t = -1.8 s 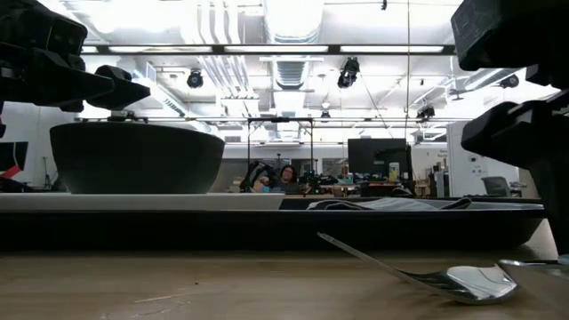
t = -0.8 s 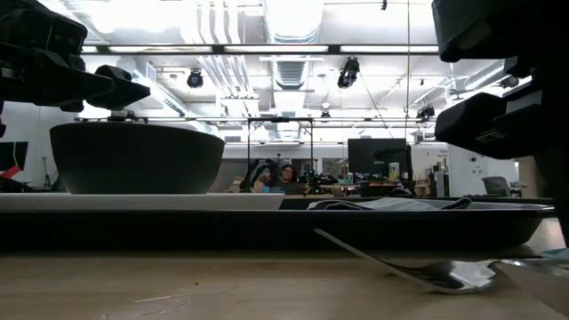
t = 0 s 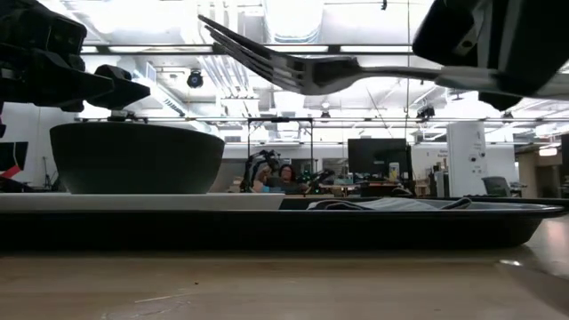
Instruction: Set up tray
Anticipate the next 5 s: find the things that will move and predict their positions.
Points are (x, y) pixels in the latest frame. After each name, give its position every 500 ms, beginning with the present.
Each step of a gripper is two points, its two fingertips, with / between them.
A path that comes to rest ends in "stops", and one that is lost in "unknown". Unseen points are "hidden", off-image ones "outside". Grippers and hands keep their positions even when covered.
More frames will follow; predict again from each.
fork with pale handle: (427, 75) (427, 111) (420, 144) (389, 165) (380, 183) (371, 201) (367, 205) stops
robot's right gripper: (503, 99)/(501, 101) (428, 110)/(428, 111) (369, 152)/(371, 153) (376, 186)/(378, 187) (363, 213)/(364, 213) (360, 210)/(361, 210) (361, 212)/(362, 212) (362, 214)/(364, 214) (366, 214)/(369, 214) (359, 213)/(373, 215) (352, 202)/(372, 205)

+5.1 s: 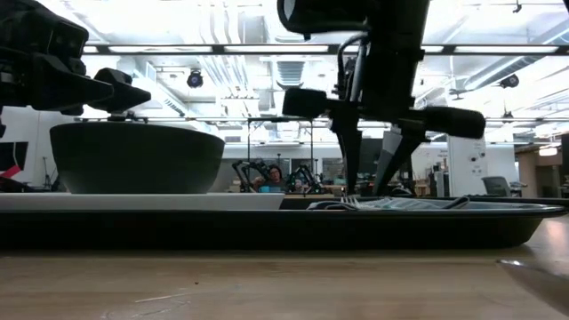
spoon with teal handle: (547, 284) (547, 284) (547, 284) (547, 284) (547, 284) (547, 284) (547, 284) (545, 284) (536, 279) (521, 221) (496, 167)
robot's right gripper: (353, 194)/(372, 196) (328, 159)/(342, 161) (292, 104)/(302, 109) (322, 82)/(325, 89) (479, 112)/(460, 121) outside outside outside outside outside outside

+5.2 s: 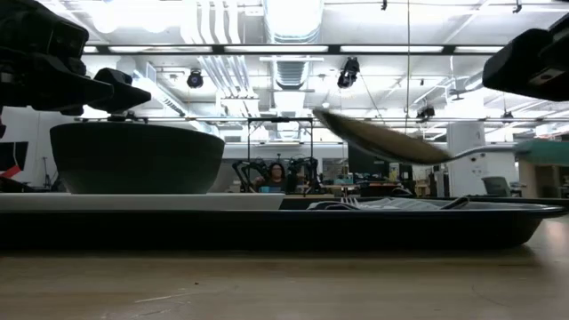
spoon with teal handle: (485, 150) (464, 154) (453, 166) (434, 175) (399, 173) (381, 170) (328, 181) (325, 192) (331, 197) (333, 201) (334, 204)
robot's right gripper: outside outside (536, 182)/(536, 185) (447, 188)/(454, 189) (394, 181)/(403, 182) (378, 177)/(388, 180) (317, 184)/(327, 187) (321, 198)/(331, 200) (325, 203)/(335, 205) (320, 202)/(340, 207) (319, 198)/(339, 202)

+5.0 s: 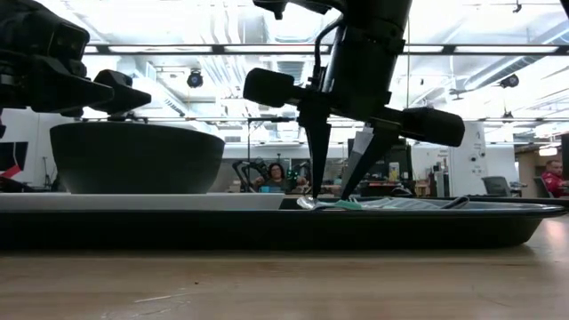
knife with pale handle: hidden hidden hidden hidden hidden hidden hidden hidden (465, 235) (472, 185) (476, 162)
robot's right gripper: (318, 197)/(338, 202) (273, 145)/(291, 151) (297, 90)/(310, 106) (513, 87)/(492, 103) outside outside outside outside outside (540, 145)/(541, 147) (490, 170)/(493, 170)

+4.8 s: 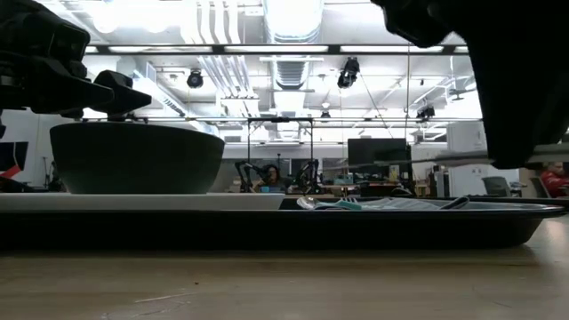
spoon with teal handle: (334, 204) (334, 204) (334, 204) (334, 204) (334, 204) (343, 204) (345, 204) stops
knife with pale handle: (476, 158) (472, 165) (444, 172) (427, 177) (417, 209) (419, 208) (423, 207) stops
robot's right gripper: (506, 166)/(508, 167) (474, 174)/(477, 174) (407, 167)/(409, 167) (409, 180)/(411, 180) (405, 219)/(407, 220) (412, 214)/(414, 214) (414, 213)/(416, 214) (412, 220)/(430, 221) (413, 204)/(435, 204) (372, 156)/(389, 159) (315, 121)/(323, 123)

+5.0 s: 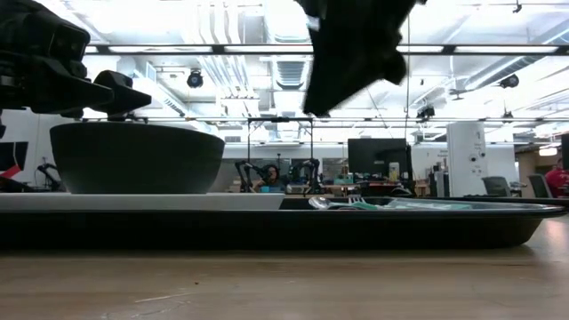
robot's right gripper: (309, 116)/(316, 119) (291, 111)/(291, 110) (303, 103)/(302, 107) (364, 50)/(359, 53) (422, 27)/(416, 31) (453, 34)/(445, 37) (459, 59)/(452, 61) (469, 112)/(459, 110) stops

